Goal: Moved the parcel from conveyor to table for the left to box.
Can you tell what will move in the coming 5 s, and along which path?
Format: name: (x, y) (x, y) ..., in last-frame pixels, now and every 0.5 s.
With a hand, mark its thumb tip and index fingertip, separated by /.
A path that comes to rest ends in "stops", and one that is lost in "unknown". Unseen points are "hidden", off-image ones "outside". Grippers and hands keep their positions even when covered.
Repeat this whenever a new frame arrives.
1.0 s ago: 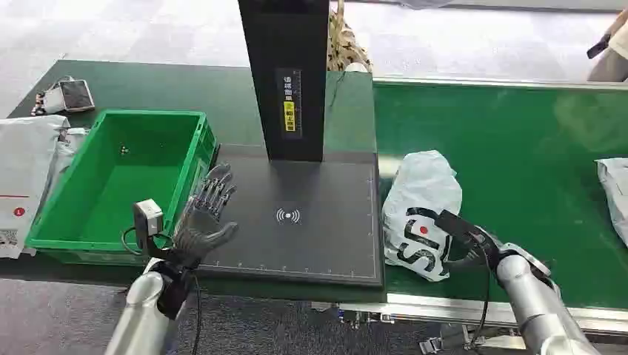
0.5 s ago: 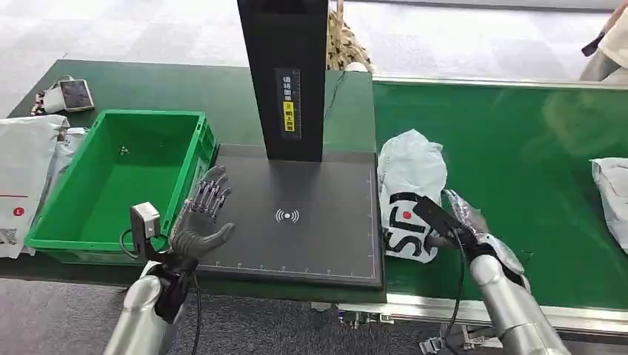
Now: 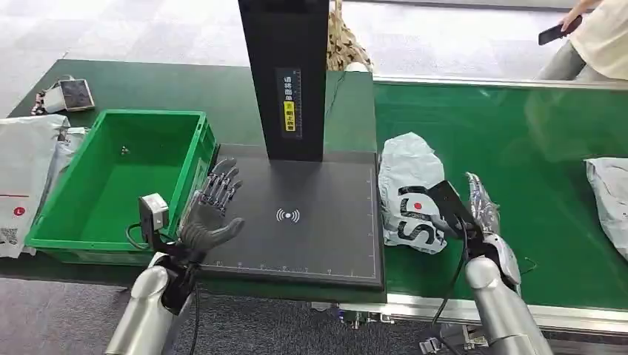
white plastic parcel with black lettering: (412, 193) (410, 192) (410, 192) (410, 194) (409, 196) (411, 198) (429, 173) (478, 116) (447, 122) (296, 181) (282, 204)
white plastic parcel with black lettering: (620, 208) (618, 210) (616, 212) (614, 214) (612, 216) (609, 218) (605, 220) (600, 220) (594, 220) (587, 219) (579, 219)
left robot hand: (241, 221)/(234, 160) (250, 220)/(245, 157) (247, 218)/(241, 156) (249, 217)/(246, 155) (251, 220)/(248, 159) (253, 226)/(248, 167) (245, 225)/(238, 163) (238, 224)/(227, 165) (234, 221)/(222, 162) (222, 205)/(207, 149) (218, 195)/(202, 142)
right robot hand: (437, 226)/(469, 174) (419, 243)/(437, 200) (397, 214)/(424, 189) (386, 228)/(408, 201) (387, 234)/(408, 207) (395, 227)/(416, 203) (414, 205)/(438, 183) (447, 167)/(476, 141) (423, 174)/(447, 148) (315, 217)/(304, 196) (303, 222)/(292, 206)
human hand holding a phone: (563, 24)/(563, 31) (546, 17)/(545, 25) (535, 28)/(524, 29) (584, 47)/(568, 51) (602, 55)/(589, 58) (607, 58)/(593, 62) (614, 47)/(601, 51) (617, 51)/(604, 57) (611, 60)/(598, 64) (600, 58)/(586, 62) (593, 57)/(579, 61)

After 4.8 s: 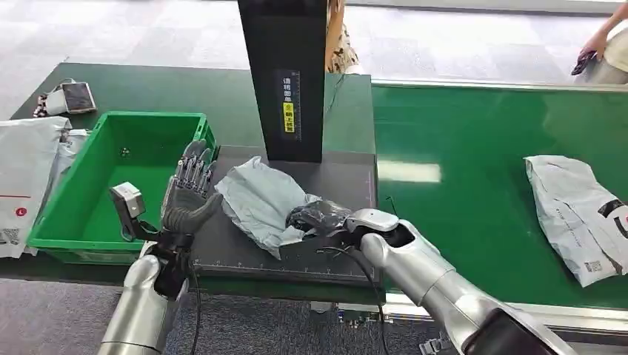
white plastic parcel with black lettering: (275, 207) (293, 199) (297, 204) (298, 204) (296, 203) (292, 203) (284, 203) (272, 195) (222, 126) (166, 111) (123, 156)
white plastic parcel with black lettering: (582, 219) (575, 219) (573, 219) (568, 219) (563, 218) (558, 218) (553, 217) (548, 216) (541, 215) (535, 214) (528, 213)
left robot hand: (220, 195)/(203, 141) (216, 194)/(199, 142) (221, 203)/(206, 147) (257, 214)/(239, 147) (292, 220)/(302, 163) (319, 227)/(349, 183) (313, 236)/(336, 208) (309, 223)/(329, 195) (286, 162)/(302, 132) (241, 139)/(254, 110) (190, 161)/(202, 135)
right robot hand: (299, 228)/(289, 216) (308, 215)/(297, 191) (333, 210)/(341, 165) (396, 209)/(403, 143) (414, 198)/(441, 130) (425, 187)/(467, 118) (410, 180)/(450, 115) (413, 184)/(451, 120) (430, 199)/(471, 134) (435, 205)/(477, 139) (426, 202)/(466, 135)

